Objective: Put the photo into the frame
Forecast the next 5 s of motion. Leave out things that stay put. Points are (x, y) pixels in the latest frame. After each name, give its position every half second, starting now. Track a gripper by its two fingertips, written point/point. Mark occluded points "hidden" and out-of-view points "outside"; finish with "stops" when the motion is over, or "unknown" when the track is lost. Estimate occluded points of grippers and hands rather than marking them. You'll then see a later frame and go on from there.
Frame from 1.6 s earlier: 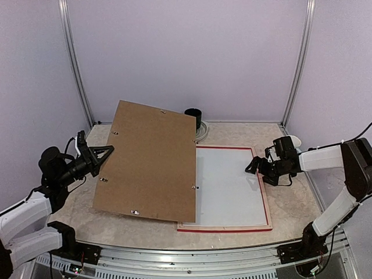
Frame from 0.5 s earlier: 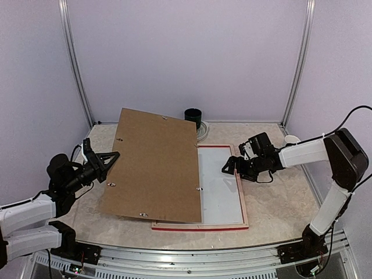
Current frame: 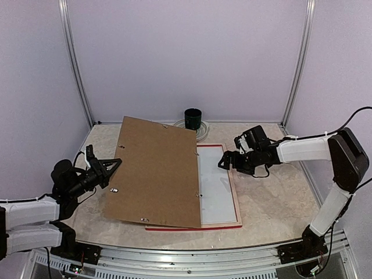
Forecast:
brown backing board: (158, 172) (164, 177) (168, 180) (167, 180) (167, 178) (166, 175) (165, 173) (163, 171) stops
robot's left gripper: (120, 160)/(120, 160) (129, 165)/(129, 165) (132, 166)/(132, 166) (132, 166)/(132, 166) (131, 165)/(131, 165) (130, 163)/(130, 162) (128, 161)/(128, 161) (126, 159)/(126, 159) stops
robot's right gripper: (218, 165)/(236, 169) (223, 150)/(242, 151) (214, 157)/(234, 153) (210, 164)/(231, 158) (212, 172)/(234, 165) (213, 187)/(234, 178) (208, 196)/(229, 185) (209, 198)/(230, 187) (211, 167)/(230, 164) (207, 160)/(221, 163) (202, 153)/(211, 160)

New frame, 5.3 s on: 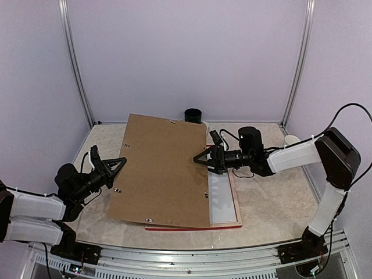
brown backing board: (163, 170) (163, 170) (164, 171) (167, 171) (181, 181) (190, 180) (194, 183) stops
robot's left gripper: (125, 159)/(125, 159) (125, 160)/(125, 159) (125, 161)/(125, 161) (124, 166)/(123, 161) (123, 168)/(122, 160) (123, 168)/(122, 160) (123, 169)/(122, 161) (124, 172)/(124, 164) (125, 174)/(126, 166) (128, 177)/(129, 168) (131, 173)/(134, 165)
robot's right gripper: (194, 160)/(200, 166) (195, 167)/(197, 171) (197, 169)/(197, 169) (200, 168)/(200, 168) (209, 174)/(209, 174) (218, 173)/(218, 173) (222, 175)/(222, 175) (222, 175)/(222, 175) (222, 173)/(222, 173) (221, 170)/(222, 172) (221, 172)/(224, 178)

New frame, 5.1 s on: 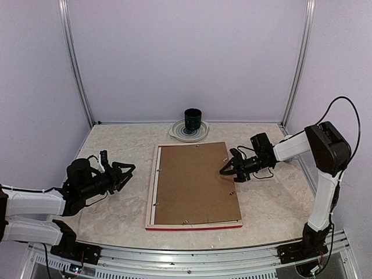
robot's left gripper: (131, 174)/(134, 166) (130, 174)/(135, 167) (145, 172)/(156, 168) (157, 191)/(172, 193) (159, 196)/(175, 200) (155, 200)/(172, 205) (157, 203)/(173, 208) (160, 205)/(176, 210) (161, 205)/(177, 210) (161, 205)/(178, 209) (152, 181)/(170, 180)
robot's right gripper: (221, 172)/(225, 178) (228, 168)/(238, 173) (225, 172)/(239, 172) (227, 176)/(241, 176) (226, 177)/(241, 177) (227, 177)/(241, 176) (227, 177)/(242, 176) (227, 177)/(241, 176) (227, 177)/(242, 176) (224, 179)/(238, 177) (220, 183)/(234, 179)

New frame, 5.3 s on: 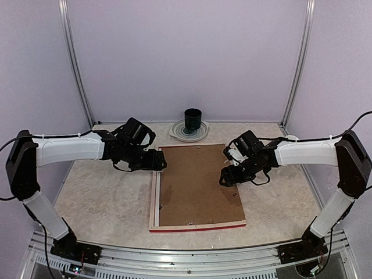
robot's left gripper: (148, 166)/(166, 166) (159, 162)/(175, 166) (159, 166)/(175, 170) (160, 170)/(176, 174) (161, 171)/(176, 175) (161, 171)/(176, 175) (162, 172)/(177, 175) (160, 168)/(177, 171) (158, 169)/(175, 173) (159, 171)/(176, 175) (160, 172)/(176, 176)

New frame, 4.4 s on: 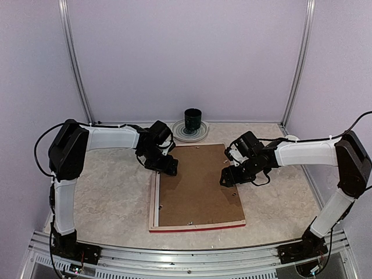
robot's left gripper: (159, 170)/(176, 174) (160, 172)/(176, 176) (161, 174)/(177, 176) (161, 173)/(177, 173) (151, 163)/(168, 161) (144, 173)/(162, 169) (147, 173)/(164, 168) (146, 174)/(164, 169) (145, 181)/(166, 182) (142, 183)/(164, 188) (144, 182)/(166, 187)
robot's right gripper: (221, 183)/(236, 180) (221, 183)/(236, 179) (222, 182)/(237, 179) (225, 179)/(239, 177) (224, 180)/(238, 178) (220, 178)/(233, 178) (216, 177)/(229, 178) (215, 178)/(229, 178) (222, 175)/(237, 173) (226, 180)/(243, 176) (226, 181)/(243, 176)

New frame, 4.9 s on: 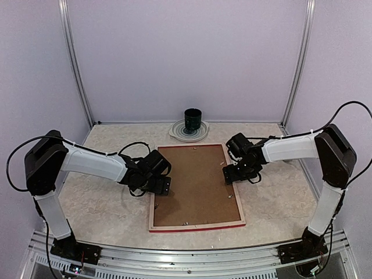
robot's left gripper: (144, 182)/(166, 187) (142, 168)/(164, 172) (146, 158)/(167, 162) (147, 159)/(167, 164) (142, 148)/(164, 151) (135, 165)/(157, 168) (140, 178)/(159, 179) (144, 187)/(158, 187) (146, 189)/(159, 190) (140, 185)/(157, 186) (139, 196)/(155, 200)
robot's right gripper: (226, 181)/(243, 176) (220, 167)/(238, 163) (211, 157)/(228, 153) (212, 163)/(228, 157) (211, 156)/(229, 150) (218, 164)/(238, 158) (223, 176)/(239, 175) (222, 180)/(234, 179) (219, 183)/(232, 182) (221, 184)/(235, 182) (223, 185)/(236, 182)

